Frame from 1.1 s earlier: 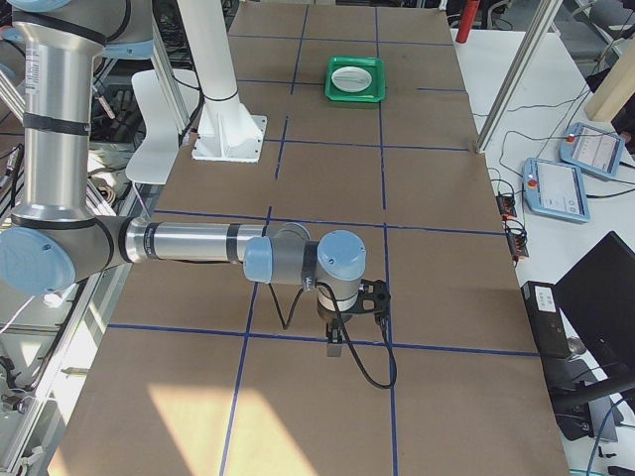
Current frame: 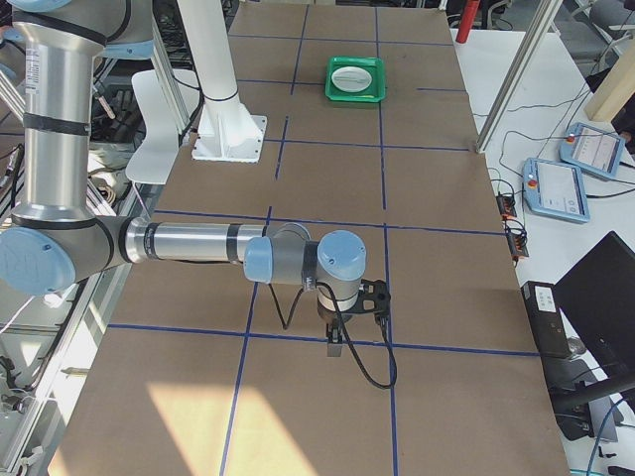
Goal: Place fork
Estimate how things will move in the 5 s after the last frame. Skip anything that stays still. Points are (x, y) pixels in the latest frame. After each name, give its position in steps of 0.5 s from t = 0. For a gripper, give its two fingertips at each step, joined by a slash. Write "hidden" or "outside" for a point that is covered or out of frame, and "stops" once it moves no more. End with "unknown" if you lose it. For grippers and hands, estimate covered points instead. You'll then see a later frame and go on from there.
pale plastic fork: (350, 79) (350, 79) (350, 79) (350, 79) (350, 79) (350, 79) (350, 79) (348, 80) (350, 77) (360, 65) (362, 64)
right gripper: outside outside (355, 60)/(355, 56) (350, 77)/(350, 73) (347, 81)/(347, 77) (346, 82)/(346, 79) (345, 82)/(345, 80) (343, 82)/(343, 80) (344, 78)/(344, 76) (354, 67)/(354, 65) (356, 65)/(356, 62)

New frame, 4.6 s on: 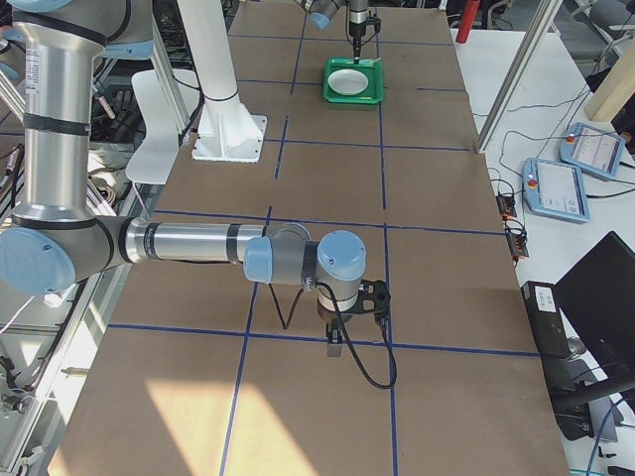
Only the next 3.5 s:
right gripper: (356, 63)/(356, 61) (356, 65)/(356, 63) (355, 65)/(355, 61) (357, 51)/(357, 47) (363, 20)/(363, 16) outside outside outside

